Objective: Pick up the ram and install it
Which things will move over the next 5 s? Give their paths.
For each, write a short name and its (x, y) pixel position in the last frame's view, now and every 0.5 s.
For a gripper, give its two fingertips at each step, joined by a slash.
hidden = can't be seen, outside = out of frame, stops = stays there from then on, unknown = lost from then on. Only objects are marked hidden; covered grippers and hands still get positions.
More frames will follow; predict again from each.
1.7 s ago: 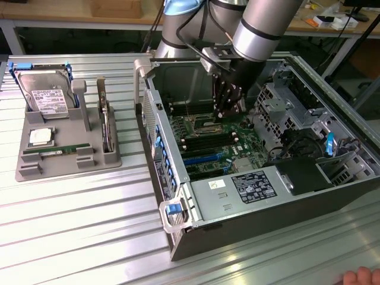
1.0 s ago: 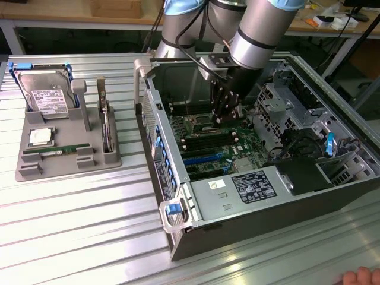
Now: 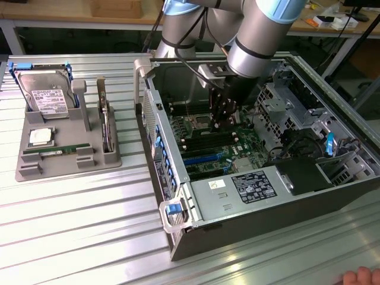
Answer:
green RAM stick: (214, 132) (215, 133) (216, 134) (214, 135) (213, 135) (213, 135) (212, 136) (212, 137) (212, 138) stops
gripper: (212, 129)/(212, 130) (212, 130)/(213, 131) (213, 132)/(214, 133) (211, 132)/(211, 133) (211, 132)/(211, 133) (211, 132)/(211, 133) (210, 133)/(211, 134) (210, 135)/(210, 136) stops

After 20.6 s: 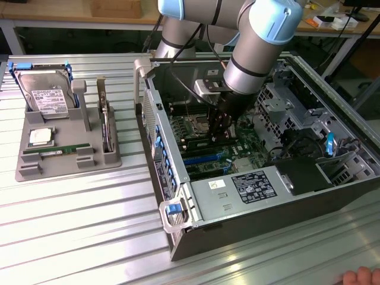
gripper: (210, 140)/(211, 143) (209, 137)/(212, 146) (209, 137)/(212, 146) (209, 137)/(212, 146) (209, 137)/(212, 146) (210, 134)/(214, 143) (210, 133)/(214, 142) stops

